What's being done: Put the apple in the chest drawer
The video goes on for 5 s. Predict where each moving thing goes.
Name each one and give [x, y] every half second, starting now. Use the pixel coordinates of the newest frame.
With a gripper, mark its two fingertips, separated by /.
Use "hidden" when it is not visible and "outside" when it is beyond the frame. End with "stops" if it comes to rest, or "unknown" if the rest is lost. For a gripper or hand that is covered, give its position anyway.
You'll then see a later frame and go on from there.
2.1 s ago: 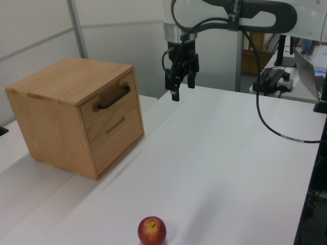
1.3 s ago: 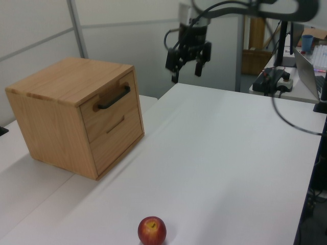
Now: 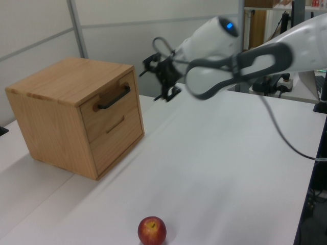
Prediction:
wooden drawer with black handle: [90, 101] [90, 101] [90, 101] [90, 101] [92, 102] [103, 105] [125, 110] [132, 112] stops
gripper: [155, 99]/[142, 77] [130, 113]/[117, 93] [120, 114]/[111, 100] [116, 102]/[114, 99] [117, 103]/[114, 99] [131, 107]/[127, 104] [158, 116]/[154, 114] [163, 116]/[159, 115] [171, 91]/[154, 85] [170, 108]/[145, 112] [162, 134]/[146, 148]

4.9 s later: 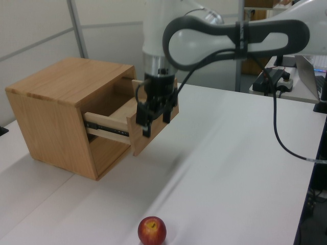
red apple: [152, 231] [152, 231] [152, 231] [151, 230] [151, 229] [145, 225] [115, 187] [97, 127] [107, 90] [123, 93] [129, 106]
gripper: [165, 125]/[146, 138] [158, 179]/[149, 203] [159, 204]/[154, 232] [160, 210]/[157, 238] [154, 215]/[152, 244] [151, 216]/[149, 243] [120, 179]/[110, 205] [97, 116]/[79, 132] [118, 72]/[98, 78] [133, 95]/[115, 105] [136, 108]/[120, 119]

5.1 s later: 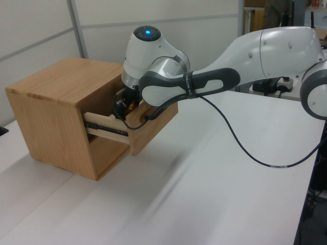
red apple: [130, 109] [130, 112] [125, 117] [127, 115] [125, 116] [126, 116] [126, 116] [114, 113] hidden hidden hidden
wooden drawer with black handle: [131, 112] [131, 112] [131, 112] [131, 112] [131, 112] [131, 112] [131, 112] [118, 109] [99, 104] [92, 102] [91, 102]
gripper: [135, 107]/[119, 119] [135, 107]/[118, 118] [128, 91]/[107, 97] [163, 74]/[145, 85] [189, 83]/[175, 98] [173, 114]/[167, 121] [168, 119]/[168, 119] [151, 115]/[151, 116] [123, 115]/[123, 115] [113, 120]/[113, 120] [113, 124]/[113, 124]

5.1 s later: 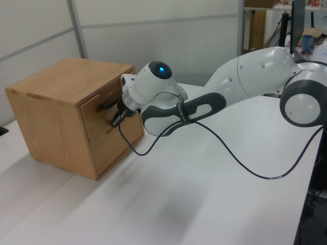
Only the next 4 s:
gripper: [113, 125]/[113, 125] [117, 117]/[117, 117] [146, 117]/[145, 118] [172, 106]/[166, 113] [175, 100]/[162, 114] [175, 100]/[162, 115] [174, 103]/[161, 117] stops

